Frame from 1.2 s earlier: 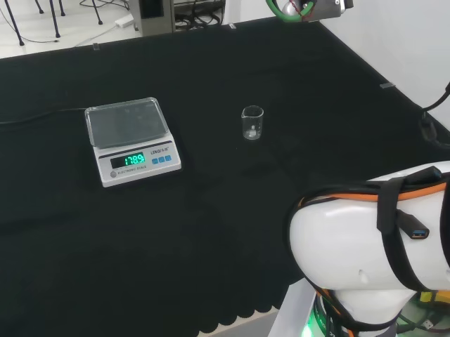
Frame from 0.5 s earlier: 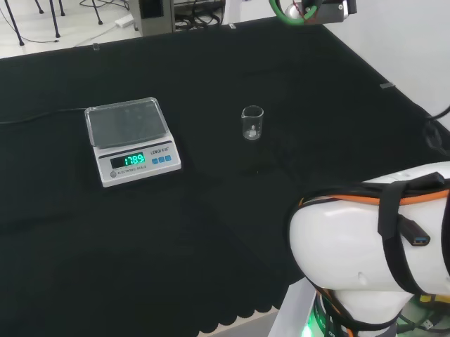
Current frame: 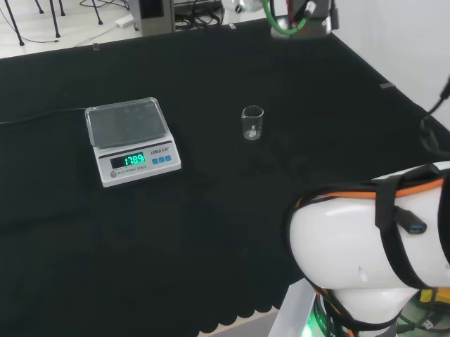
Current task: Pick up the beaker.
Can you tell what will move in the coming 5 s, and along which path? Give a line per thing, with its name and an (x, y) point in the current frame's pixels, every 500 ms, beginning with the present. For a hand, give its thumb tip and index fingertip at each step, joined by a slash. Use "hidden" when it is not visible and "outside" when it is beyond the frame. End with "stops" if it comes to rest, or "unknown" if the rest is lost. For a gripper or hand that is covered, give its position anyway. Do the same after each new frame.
white robot hand: (226, 4)/(246, 0) (222, 28)/(241, 20) (217, 53)/(236, 40) (214, 77)/(234, 57) (213, 98)/(234, 72) (222, 106)/(242, 79) (230, 113)/(248, 87) (235, 120)/(252, 94) (240, 128)/(256, 100) (243, 133)/(257, 107) (244, 132)/(256, 111)

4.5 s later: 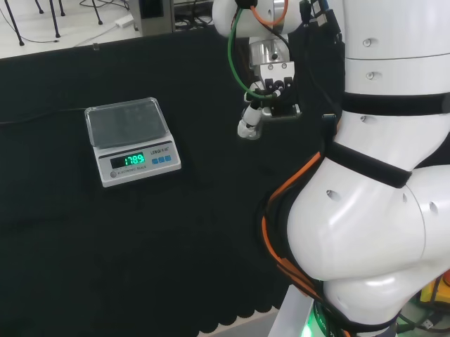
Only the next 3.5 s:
small glass beaker: (252, 123) (252, 125) (252, 127) (252, 124) (251, 120) (248, 112) (245, 100) (242, 84)
white robot hand: (243, 133)/(257, 107) (244, 132)/(256, 111) (245, 131)/(255, 114) (245, 127)/(255, 112) (244, 122)/(254, 109) (241, 113)/(251, 101) (238, 100)/(248, 89) (234, 85)/(245, 74)

